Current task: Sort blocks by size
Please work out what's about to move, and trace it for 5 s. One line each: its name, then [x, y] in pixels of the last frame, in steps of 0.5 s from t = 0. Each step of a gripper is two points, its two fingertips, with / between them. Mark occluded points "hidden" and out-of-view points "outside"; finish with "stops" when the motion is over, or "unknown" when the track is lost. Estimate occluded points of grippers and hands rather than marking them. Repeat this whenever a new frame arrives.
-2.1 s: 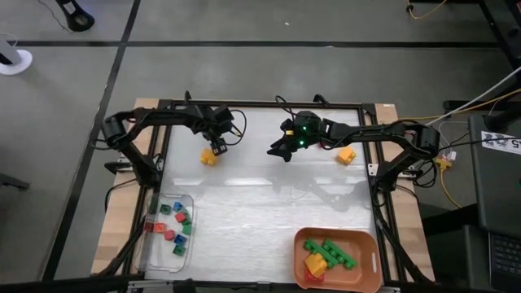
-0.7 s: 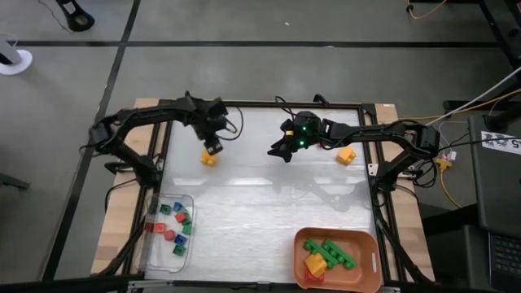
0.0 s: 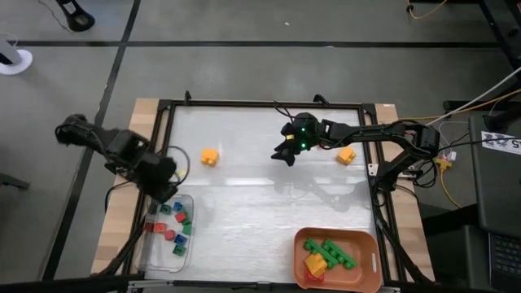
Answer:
robot's left gripper: [158, 198]/[163, 201] [160, 214]/[165, 218] [163, 215]/[168, 220] [168, 209]/[172, 215] [183, 200]/[188, 210] [215, 152]/[218, 163] [214, 144]/[217, 153] [213, 147]/[213, 156] [213, 155]/[213, 160] [215, 164]/[215, 164] [213, 160]/[214, 164]

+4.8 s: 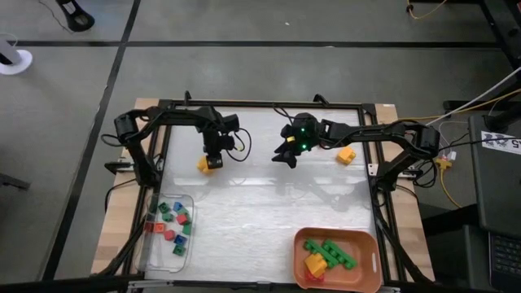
large yellow block: [206, 165] [205, 165] [205, 165] [205, 165] [205, 165] [204, 165] [204, 164] hidden [217, 159] [253, 156] [269, 167]
robot's left gripper: [214, 162]/[214, 163] [212, 160]/[213, 164] [195, 165]/[197, 170] [203, 168]/[206, 172] [202, 168]/[206, 173] [199, 171]/[204, 175] [199, 167]/[203, 172] [201, 164]/[203, 167] [212, 163]/[214, 166] [252, 165]/[254, 168] [270, 175]/[270, 179]
robot's right gripper: [272, 159]/[274, 152] [272, 160]/[275, 152] [273, 159]/[276, 152] [273, 159]/[276, 152] [273, 159]/[276, 152] [274, 160]/[277, 152] [274, 159]/[276, 152] [274, 160]/[276, 152] [276, 157]/[277, 149] [285, 167]/[283, 156] [281, 182]/[279, 168]

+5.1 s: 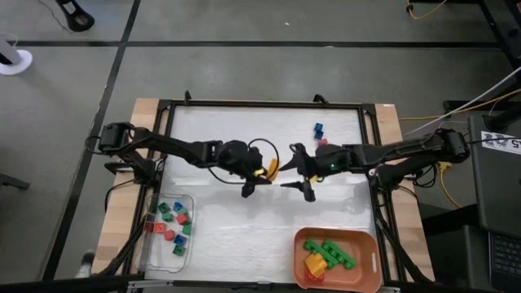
large yellow block: [272, 169] [274, 184] [274, 188] [272, 192] [272, 192] [273, 194] [276, 194] [295, 209] [311, 228] [320, 243] [319, 240]
robot's left gripper: [271, 178]/[271, 182] [272, 192]/[271, 197] [273, 193]/[272, 198] [269, 199]/[267, 204] [269, 199]/[268, 204] [269, 199]/[268, 203] [269, 198]/[267, 206] [262, 199]/[260, 207] [263, 199]/[260, 207] [263, 199]/[261, 207] [262, 192]/[259, 200]
robot's right gripper: [280, 185]/[279, 170] [282, 191]/[279, 177] [280, 195]/[276, 181] [283, 195]/[279, 181] [281, 200]/[275, 186] [275, 203]/[271, 194] [275, 201]/[274, 199] [294, 208]/[293, 207] [326, 247]/[325, 245] [329, 255]/[327, 251] [326, 256]/[325, 248]

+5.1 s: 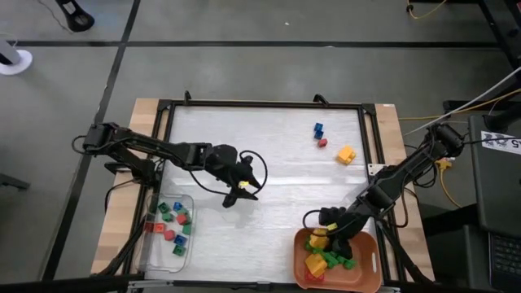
large yellow block: [319, 239] [317, 236] [312, 234] [308, 242] [304, 248] stops
robot's left gripper: [261, 190]/[258, 199] [288, 202]/[285, 213] [314, 205]/[312, 216] [314, 223]/[310, 234] [311, 227]/[307, 237] [299, 187]/[297, 197] [298, 173]/[297, 183] [294, 178]/[293, 187] stops
robot's right gripper: [324, 252]/[323, 244] [322, 247]/[322, 240] [317, 246]/[316, 238] [315, 243]/[314, 235] [316, 241]/[316, 233] [331, 186]/[335, 179] [343, 166]/[349, 160] [344, 159]/[349, 154] [347, 166]/[352, 161] stops

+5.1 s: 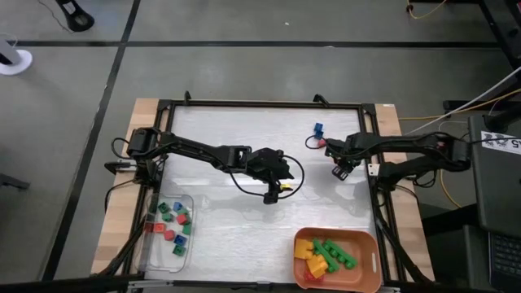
large yellow block: hidden [335, 158] [335, 158] [335, 159] hidden hidden hidden [328, 153] [297, 154] [307, 194] [317, 235]
robot's left gripper: [293, 179]/[292, 189] [293, 180]/[292, 189] [293, 180]/[292, 189] [293, 179]/[292, 189] [290, 180]/[289, 189] [290, 180]/[289, 189] [290, 180]/[289, 189] [288, 178]/[287, 188] [261, 162]/[261, 172] [230, 153]/[232, 162] [246, 162]/[247, 172]
robot's right gripper: [346, 165]/[351, 160] [337, 167]/[342, 162] [333, 163]/[336, 157] [331, 155]/[336, 151] [333, 160]/[339, 156] [331, 164]/[337, 160] [329, 161]/[335, 158] [328, 161]/[332, 159] [297, 163]/[300, 161] [279, 177]/[279, 174] [302, 240]/[298, 236]

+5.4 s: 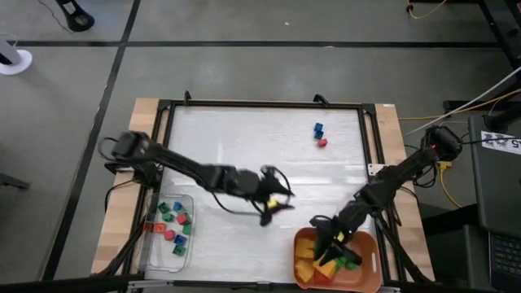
small red block: [322, 143] [322, 143] [322, 143] [322, 143] hidden hidden hidden hidden hidden [299, 163] [282, 173]
robot's left gripper: [293, 195]/[293, 205] [303, 196]/[303, 206] [296, 170]/[298, 179] [287, 161]/[288, 169] [281, 161]/[282, 169] [281, 161]/[282, 169] [281, 161]/[282, 169] [281, 161]/[281, 170] [280, 162]/[281, 171] [280, 169]/[281, 177] [278, 170]/[278, 179]
robot's right gripper: [318, 265]/[314, 260] [311, 245]/[309, 239] [304, 174]/[306, 169] [306, 155]/[310, 148] [323, 149]/[326, 140] [326, 147]/[327, 138] [324, 146]/[325, 137] [322, 148]/[323, 139] [320, 151]/[321, 147] [300, 165]/[300, 162] [280, 176]/[279, 171]

